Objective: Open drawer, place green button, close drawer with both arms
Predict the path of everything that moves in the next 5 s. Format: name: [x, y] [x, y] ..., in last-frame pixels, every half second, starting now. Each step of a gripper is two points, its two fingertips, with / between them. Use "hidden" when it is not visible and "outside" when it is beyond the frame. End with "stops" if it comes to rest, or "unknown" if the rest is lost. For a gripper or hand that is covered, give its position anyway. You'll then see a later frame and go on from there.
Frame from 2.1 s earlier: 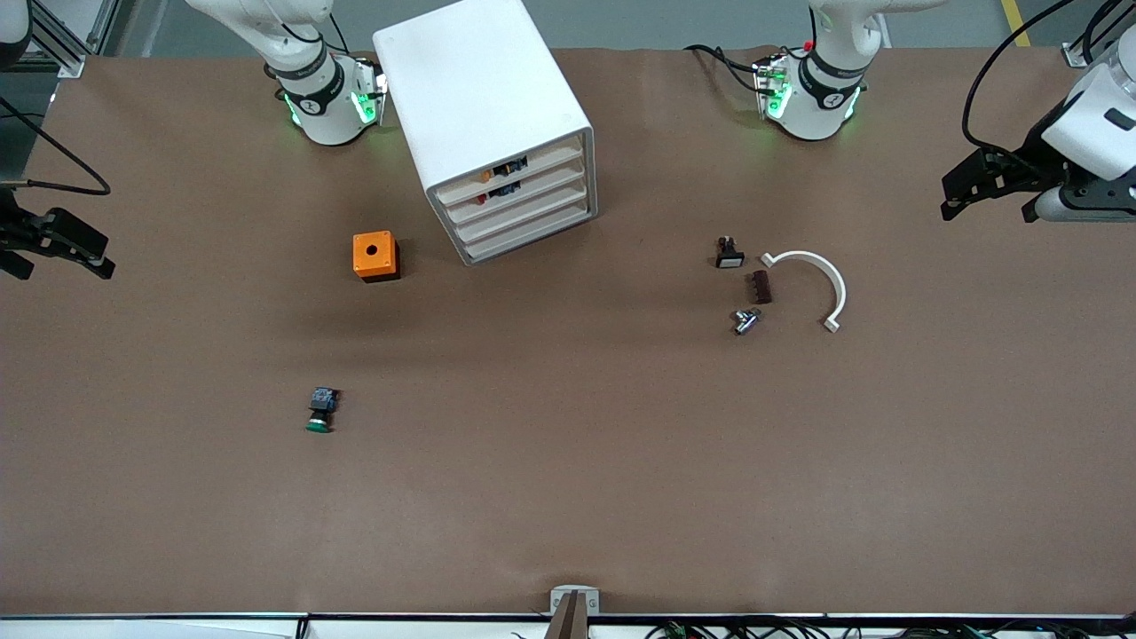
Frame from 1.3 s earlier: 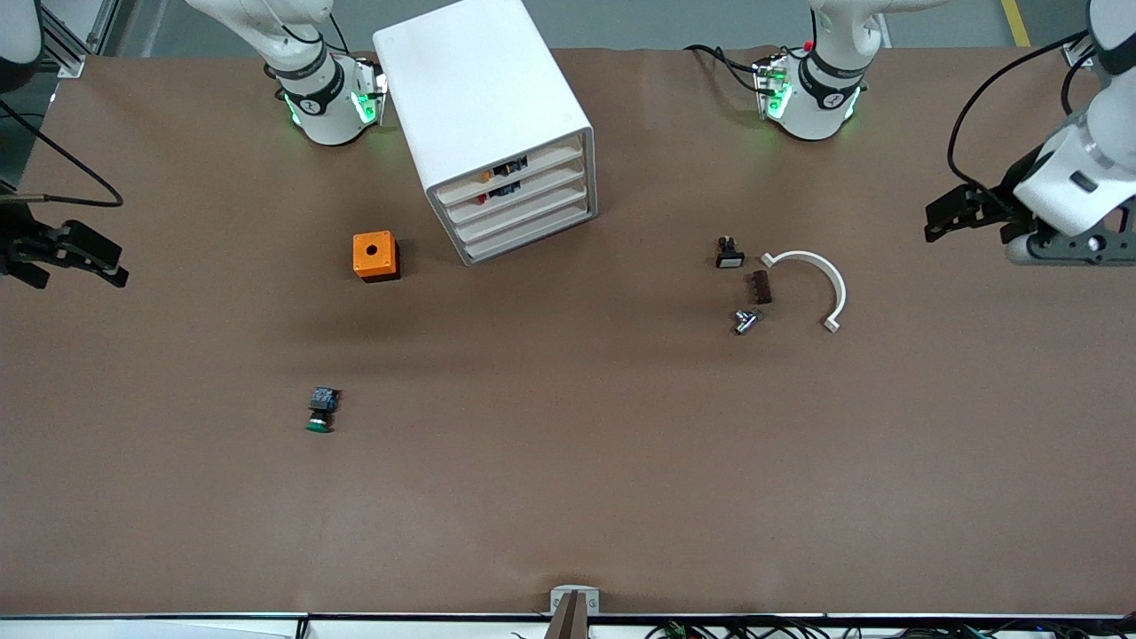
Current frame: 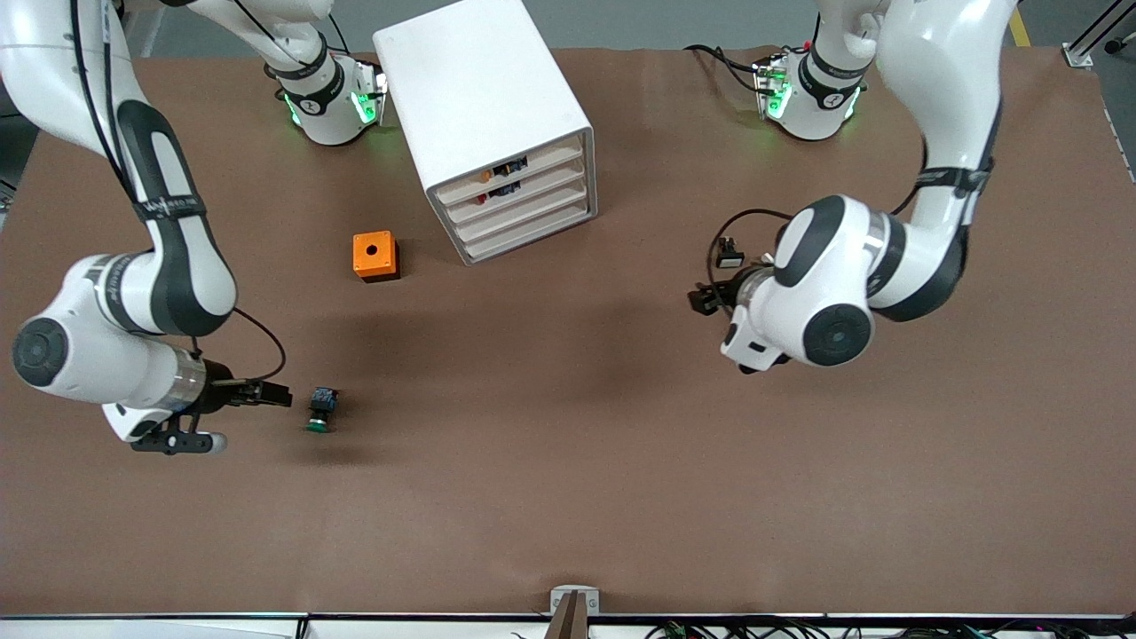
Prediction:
green push button: [321, 410] [321, 410] [321, 410] [321, 410] [321, 410] [316, 411] [337, 392] [367, 365] [409, 323] [463, 289] [516, 268]
white drawer: [506, 176] [506, 176] [506, 176] [506, 176] [506, 176] [506, 176] [506, 176] [506, 177] [519, 203] [533, 232] [534, 236]
robot's left gripper: [698, 287]/[747, 266] [615, 280]/[644, 240] [581, 273]/[586, 234] [572, 241]/[571, 214] [565, 218]/[563, 198] [559, 192]/[558, 176] [561, 186]/[561, 181] [563, 191]/[563, 188] [577, 219]/[577, 215] [595, 256]/[594, 250] [595, 271]/[594, 248]
robot's right gripper: [240, 400]/[287, 400] [279, 403]/[323, 407] [290, 399]/[330, 405] [305, 399]/[333, 403] [312, 400]/[329, 403] [310, 401]/[327, 405] [315, 388]/[333, 395] [360, 352]/[377, 364] [404, 308]/[419, 325] [463, 271]/[474, 289] [521, 251]/[529, 269]

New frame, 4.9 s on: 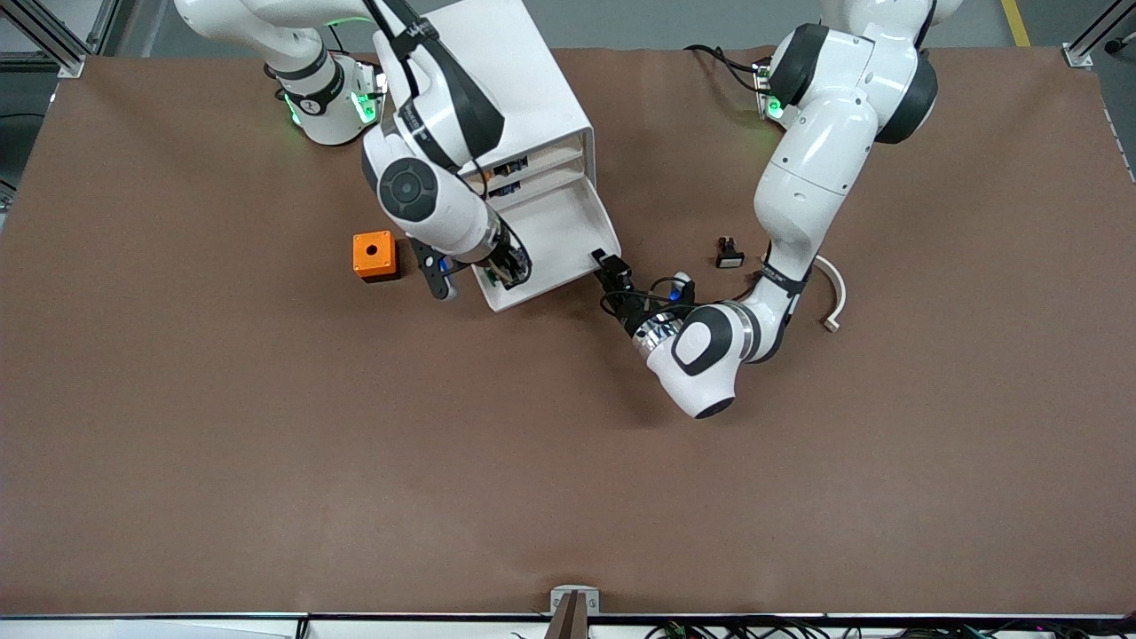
green push button: [511, 268] [528, 268] [536, 273] [536, 273] [536, 273] [536, 273] [536, 273] [536, 273] hidden hidden hidden
robot's left gripper: [595, 266]/[593, 251] [586, 274]/[597, 240] [585, 289]/[614, 251] [593, 331]/[627, 296] [595, 353]/[632, 322] [585, 361]/[624, 335] [573, 362]/[615, 339] [554, 341]/[596, 320] [532, 312]/[574, 291] [518, 280]/[560, 261] [517, 274]/[559, 255]
robot's right gripper: [509, 252]/[518, 271] [535, 251]/[542, 269] [540, 256]/[549, 278] [513, 245]/[531, 287] [419, 273]/[450, 313] [280, 309]/[328, 336] [155, 326]/[214, 330] [89, 322]/[155, 318] [40, 297]/[115, 295] [39, 297]/[114, 295] [22, 296]/[100, 295]

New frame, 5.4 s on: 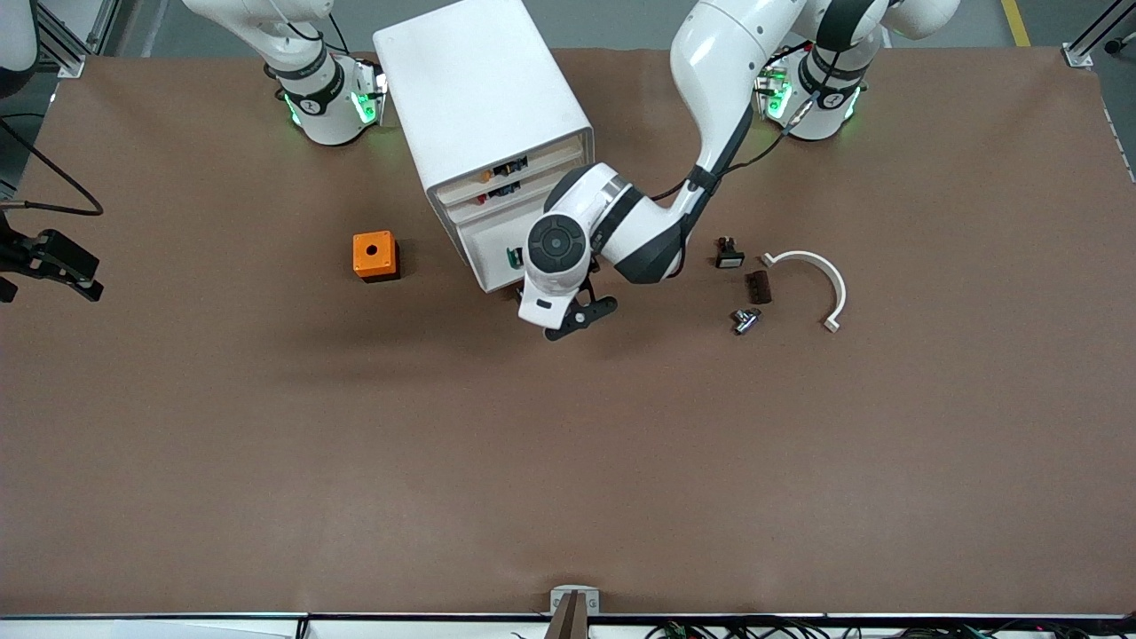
green push button: [527, 254] [526, 252] [523, 245] [516, 232] [511, 222] [509, 214] stops
white drawer: [525, 218] [525, 217] [523, 211] [516, 198] [511, 188] [508, 181] stops
robot's left gripper: [534, 297]/[576, 276] [528, 284]/[570, 264] [523, 274]/[564, 254] [515, 263]/[554, 240] [514, 252]/[552, 229] [509, 238]/[546, 213] [513, 241]/[549, 216] [529, 291]/[565, 260] [592, 330]/[637, 300] [731, 279]/[791, 265] [848, 246]/[915, 243]

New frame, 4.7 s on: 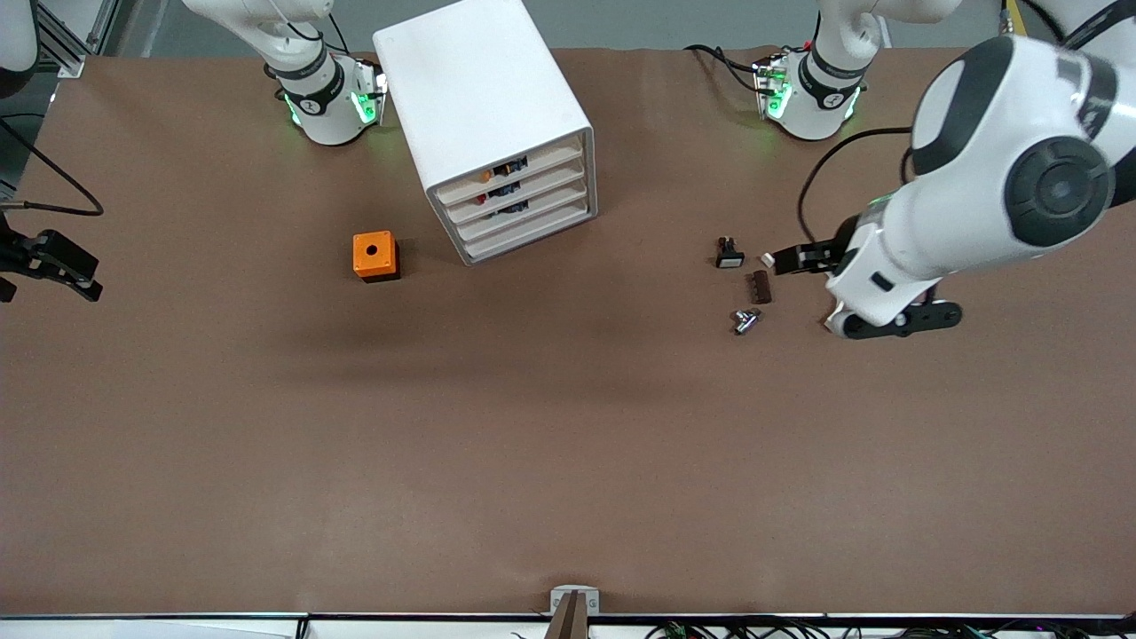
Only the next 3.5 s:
robot's left gripper: [787, 266]/[851, 257] [882, 237]/[950, 236] [912, 222]/[976, 223] [907, 223]/[970, 223] [924, 219]/[992, 220] [952, 198]/[1027, 200] [946, 214]/[1018, 215] [949, 232]/[1022, 233]

